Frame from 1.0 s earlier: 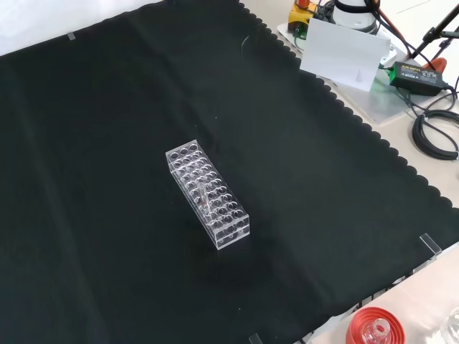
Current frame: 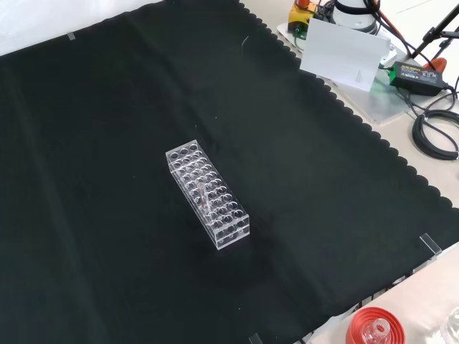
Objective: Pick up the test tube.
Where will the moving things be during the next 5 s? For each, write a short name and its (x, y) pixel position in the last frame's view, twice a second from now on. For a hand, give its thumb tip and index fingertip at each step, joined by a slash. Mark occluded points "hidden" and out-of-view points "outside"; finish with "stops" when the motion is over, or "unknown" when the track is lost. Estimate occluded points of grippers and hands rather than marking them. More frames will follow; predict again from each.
white five-fingered robot hand: outside (211, 10)/(146, 0) (202, 35)/(138, 29) (197, 71)/(136, 75) (199, 106)/(142, 119) (201, 140)/(148, 164) (212, 162)/(164, 192) (219, 174)/(180, 204) (218, 181)/(186, 206) (213, 185)/(190, 203) (212, 186)/(196, 199)

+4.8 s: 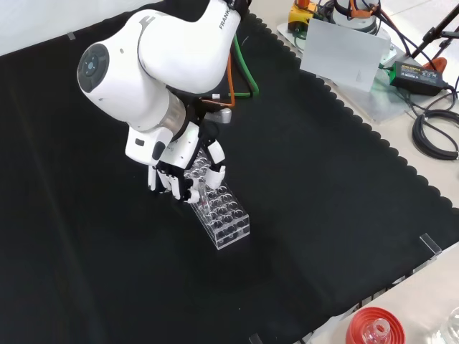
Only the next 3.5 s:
clear glass test tube: (204, 201) (206, 200) (207, 199) (205, 198) (203, 194) (201, 187) (193, 182) (186, 177)
white five-fingered robot hand: (211, 186)/(194, 199) (213, 187)/(200, 199) (213, 189)/(204, 198) (211, 189)/(203, 198) (209, 187)/(202, 195) (206, 179)/(199, 187) (200, 167)/(193, 175) (195, 155)/(186, 163)

